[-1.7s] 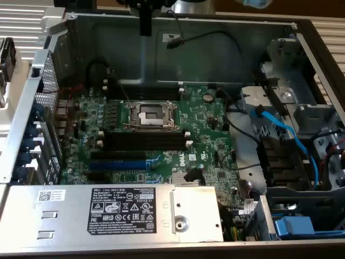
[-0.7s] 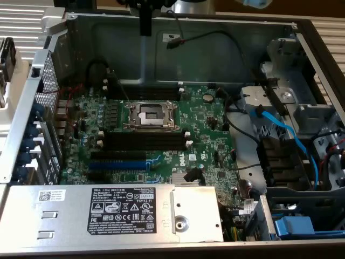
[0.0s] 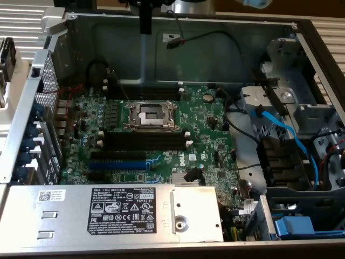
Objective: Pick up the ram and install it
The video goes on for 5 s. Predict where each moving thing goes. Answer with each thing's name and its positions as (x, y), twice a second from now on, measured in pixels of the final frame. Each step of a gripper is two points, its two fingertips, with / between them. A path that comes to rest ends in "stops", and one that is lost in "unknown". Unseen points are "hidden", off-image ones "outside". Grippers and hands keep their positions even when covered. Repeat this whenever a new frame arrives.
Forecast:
gripper: (147, 29)/(147, 29) (146, 21)/(146, 21) (138, 14)/(138, 14) (125, 10)/(125, 10) (107, 8)/(107, 8) (71, 4)/(71, 4) (37, 2)/(37, 2) outside outside outside outside

